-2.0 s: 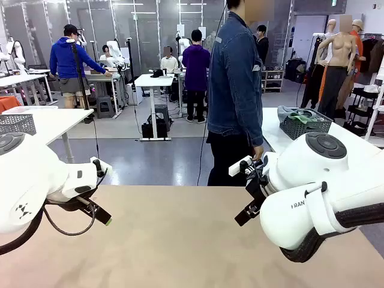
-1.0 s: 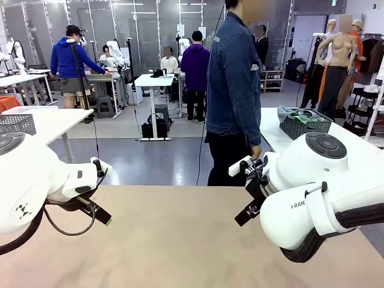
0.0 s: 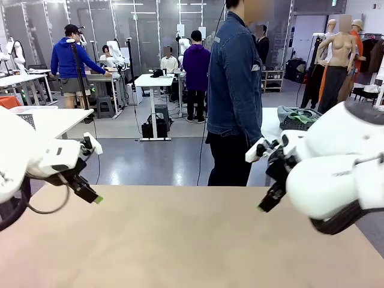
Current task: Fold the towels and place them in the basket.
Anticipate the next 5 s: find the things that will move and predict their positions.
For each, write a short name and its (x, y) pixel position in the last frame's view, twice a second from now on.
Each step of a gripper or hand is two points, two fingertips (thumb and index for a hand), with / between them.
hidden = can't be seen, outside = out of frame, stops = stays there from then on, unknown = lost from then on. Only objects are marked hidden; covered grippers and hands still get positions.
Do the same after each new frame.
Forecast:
light blue towel: (293, 116) (293, 116) (293, 116) (293, 116) (293, 116) (293, 116) (293, 116) (283, 113) (275, 109) (275, 105) (275, 109)
dark gray perforated basket: (305, 125) (305, 125) (305, 125) (305, 125) (305, 125) (305, 125) (305, 125) (294, 121) (290, 108) (299, 84) (306, 76)
green towel: (305, 122) (305, 122) (305, 122) (305, 122) (305, 122) (305, 122) (305, 122) (295, 120) (287, 115) (286, 112) (284, 116)
green towel: hidden hidden hidden hidden hidden hidden hidden hidden hidden (290, 90) (295, 98)
hand on the left: (259, 158)/(253, 162) (259, 160)/(252, 163) (261, 162)/(253, 166) (265, 167)/(257, 170) (278, 160)/(271, 164) (302, 137)/(301, 143) (314, 119)/(316, 126) (300, 113)/(303, 122) (296, 101)/(298, 109) (302, 81)/(305, 87) (310, 74)/(314, 79)
robot's left gripper: (98, 200)/(85, 183) (75, 193)/(78, 170) (39, 155)/(47, 134) outside/(2, 96) outside/(1, 93) outside outside outside outside outside outside
robot's right gripper: (277, 187)/(262, 207) (300, 175)/(299, 200) (330, 152)/(341, 177) (380, 120)/outside (381, 118)/outside (383, 117)/outside outside outside outside stops

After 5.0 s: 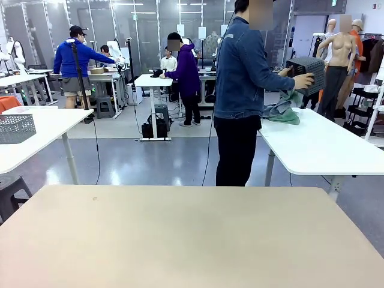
light blue towel: (275, 109) (274, 111) (274, 111) (274, 111) (274, 111) (274, 110) (269, 108) (230, 127) (184, 133) (169, 143) (188, 163)
dark gray perforated basket: (306, 76) (302, 107) (324, 128) (348, 142) (352, 143) stops
green towel: (295, 98) hidden hidden hidden (302, 112) stops
hand on the left: (310, 74)/(314, 79) (310, 100)/(314, 109) (270, 136)/(269, 143) (232, 165)/(228, 170) (245, 158)/(239, 162) (254, 156)/(245, 159) (253, 144)/(247, 149) (231, 119)/(233, 126) (185, 116)/(188, 123) (162, 126)/(163, 132) (130, 142)/(131, 151)
hand on the right: (286, 71)/(292, 68) (291, 92)/(296, 92) (311, 109)/(318, 112) (325, 122)/(334, 124) (300, 114)/(306, 113) (277, 102)/(281, 99) (270, 90)/(273, 87) (222, 88)/(227, 93) (182, 97)/(184, 102) (180, 112)/(178, 117) (204, 132)/(200, 139)

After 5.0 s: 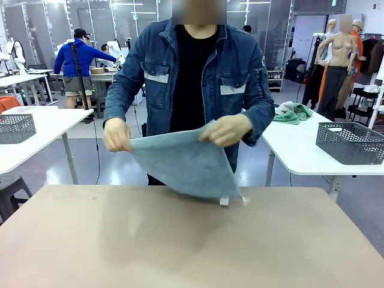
light blue towel: (188, 163) (170, 221) (167, 242) stops
light gray towel: (282, 109) (282, 109) (282, 109) (282, 109) (282, 109) (282, 109) (282, 109) (281, 106) (279, 98) (268, 111) (266, 123)
hand on the left: (130, 142)/(131, 151) (127, 182)/(126, 193) (135, 201)/(133, 210) (139, 185)/(136, 193) (143, 182)/(139, 188) (182, 172)/(177, 177) (221, 161)/(215, 166) (250, 143)/(245, 149) (265, 116)/(262, 123) (271, 96)/(273, 104) (283, 100)/(284, 107)
hand on the right: (204, 132)/(200, 139) (208, 183)/(208, 190) (214, 205)/(218, 214) (226, 187)/(236, 193) (239, 158)/(247, 162) (249, 139)/(256, 141) (258, 120)/(264, 120) (266, 102)/(272, 100) (272, 87)/(277, 83) (270, 88)/(276, 84) (269, 95)/(275, 93)
robot's left gripper: outside outside outside outside outside outside (34, 127)/(56, 116) (32, 213)/(55, 191) (16, 232)/(40, 207) (17, 231)/(41, 206) (21, 235)/(44, 209)
robot's right gripper: outside outside outside outside outside (376, 39)/outside (313, 97)/(324, 109) (293, 177)/(298, 199) (292, 213)/(298, 237) (291, 214)/(298, 237) (288, 217)/(295, 240)

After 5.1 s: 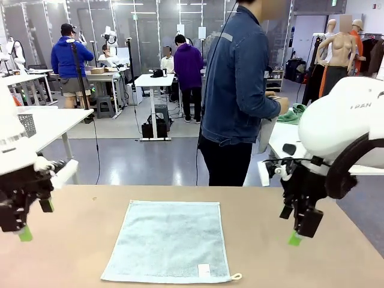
light gray towel: (267, 124) (271, 131) (283, 115) (305, 103) (283, 132) (280, 132) (280, 132) (281, 133) stops
hand on the left: (286, 101)/(287, 109) outside (315, 94)/(319, 101) (310, 90)/(312, 97) (279, 127)/(276, 135) (299, 124)/(296, 132) (304, 131)/(301, 138) (306, 137)/(301, 142) (300, 139)/(296, 144) (268, 151)/(263, 156) (250, 161)/(245, 165)
hand on the right: (270, 96)/(275, 94) (271, 103)/(275, 103) (288, 89)/(293, 88) (290, 79)/(296, 76) outside outside outside outside outside (273, 113)/(282, 115) (281, 121)/(293, 123)
robot's left gripper: (26, 241)/(48, 214) (61, 269)/(81, 238) (90, 272)/(106, 241) (98, 275)/(112, 246) (98, 276)/(112, 246) (101, 280)/(113, 250) (101, 286)/(113, 256) outside/(113, 261) outside/(114, 261) outside/(114, 265) (108, 287)/(115, 269)
robot's right gripper: (283, 220)/(290, 244) (254, 241)/(260, 269) (238, 252)/(241, 281) (232, 261)/outside (232, 261)/outside (231, 264)/outside (231, 269)/outside (227, 269)/outside (224, 269)/outside (223, 270)/outside (223, 271)/outside

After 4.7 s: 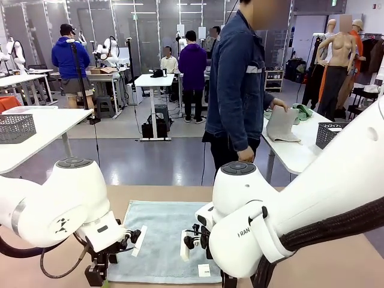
light blue towel: (169, 242) (170, 242) (170, 242) (170, 242) (169, 244) (169, 244) (169, 245) (168, 244) (168, 241) (167, 236) (167, 231)
light gray towel: (283, 125) (283, 134) (284, 136) (286, 136) (300, 148) (305, 151) (307, 152) (307, 152) hidden hidden hidden
green towel: (283, 117) (283, 117) (283, 117) (283, 117) (283, 117) (283, 117) (283, 117) (283, 117) (282, 116) (282, 114) (271, 123)
hand on the left: (253, 158)/(247, 163) (249, 162)/(244, 167) (258, 157)/(253, 163) (280, 139)/(277, 145) (210, 179)/(206, 184) (237, 160)/(232, 165) (251, 152)/(245, 157) (254, 147)/(247, 152) (258, 140)/(250, 145) (261, 132)/(254, 138) (271, 112)/(270, 118)
hand on the right: (274, 108)/(287, 111) (286, 129)/(297, 131) (281, 135)/(292, 136) (276, 130)/(280, 130) (290, 141)/(298, 144) (277, 131)/(285, 131) (265, 121)/(271, 119) (260, 114)/(266, 111) (265, 111)/(270, 107) (272, 109)/(276, 105) (265, 101)/(269, 97)
robot's left gripper: outside/(114, 267) (109, 285)/(115, 270) (110, 283)/(115, 270) (110, 283)/(115, 270) (111, 280)/(114, 273) (112, 277)/(113, 276) (113, 277)/(113, 275) (113, 276)/(113, 275) (123, 261)/(123, 260) (123, 244)/(123, 243) (117, 236)/(118, 235)
robot's right gripper: (223, 272)/outside (223, 273)/outside (222, 273)/(223, 287) (222, 272)/(223, 286) (221, 275)/(221, 282) (220, 277)/(220, 280) (220, 278)/(220, 280) (220, 278)/(220, 279) (211, 263)/(211, 264) (210, 249)/(210, 250) (213, 241)/(213, 242)

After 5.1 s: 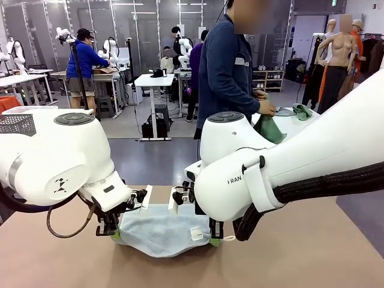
light blue towel: (167, 230) (167, 229) (167, 227) (167, 226) (167, 225) (168, 223) (168, 222) (169, 221) stops
green towel: (269, 125) (270, 115) (279, 109) (287, 103) hidden hidden hidden hidden hidden (260, 123) hidden
hand on the left: (273, 108)/(274, 114) (268, 127)/(268, 133) (287, 104)/(288, 111) (306, 82)/(308, 89) (294, 95)/(296, 101) outside outside outside outside outside (248, 161)/(238, 164)
hand on the right: (263, 98)/(267, 95) (268, 95)/(274, 89) (277, 87)/(283, 82) (286, 79)/(292, 75) (273, 89)/(278, 88) outside outside outside outside (260, 115)/(268, 118) outside
robot's left gripper: (116, 236)/(117, 235) (115, 237)/(116, 236) (115, 236)/(115, 235) (115, 222)/(115, 221) (118, 216)/(118, 215) (121, 212)/(121, 212) (123, 211)/(124, 210) (126, 210)/(126, 209) (124, 211)/(125, 204) (122, 203)/(124, 188) (128, 185)/(129, 170)
robot's right gripper: (214, 239)/(214, 241) (215, 237)/(215, 238) (215, 236)/(215, 237) (216, 224)/(216, 225) (217, 219)/(217, 220) (216, 215)/(216, 216) (217, 212)/(217, 213) (217, 210)/(217, 211) (218, 205)/(219, 212) (217, 194)/(219, 209) (205, 173)/(201, 190)

